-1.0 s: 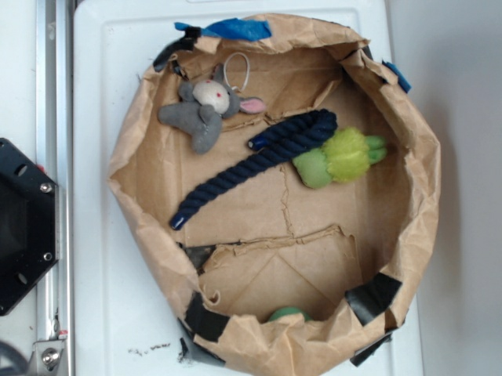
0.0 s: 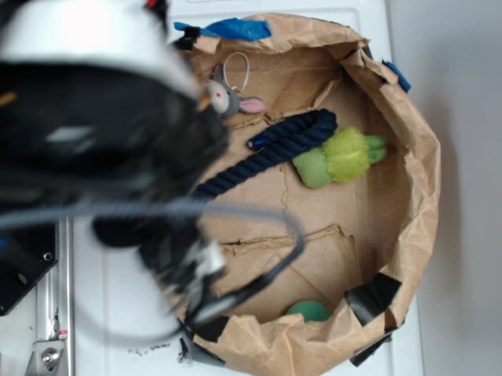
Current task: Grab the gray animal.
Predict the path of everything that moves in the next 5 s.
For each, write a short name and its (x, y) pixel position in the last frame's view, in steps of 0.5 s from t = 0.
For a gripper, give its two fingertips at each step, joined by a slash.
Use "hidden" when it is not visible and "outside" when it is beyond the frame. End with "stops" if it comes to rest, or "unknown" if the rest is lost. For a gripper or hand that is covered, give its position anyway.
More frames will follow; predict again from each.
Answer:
robot's right gripper: (147, 147)/(188, 249) (221, 80)/(280, 149) (234, 73)/(292, 131) (225, 105)/(280, 164) (229, 124)/(278, 182) (223, 125)/(271, 183) (215, 137)/(262, 203) (244, 141)/(297, 205) (229, 130)/(275, 193) (207, 90)/(252, 156) (211, 72)/(256, 136)

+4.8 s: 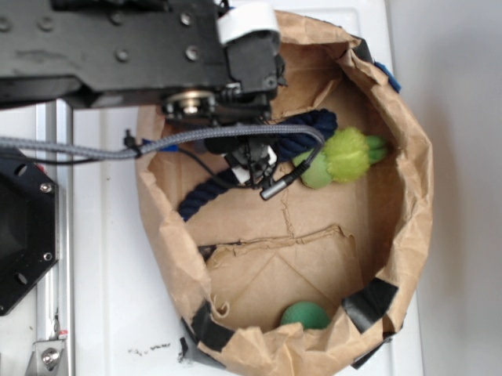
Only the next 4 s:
gray plush rabbit: (206, 109) (206, 109) (206, 109) (206, 109) hidden hidden hidden hidden (216, 151)
robot's right gripper: (210, 77)/(255, 143) (209, 67)/(252, 129) (196, 63)/(241, 125) (182, 59)/(229, 120) (191, 74)/(233, 131) (203, 89)/(238, 143) (208, 99)/(234, 139) (205, 105)/(229, 144) (224, 121)/(249, 166)

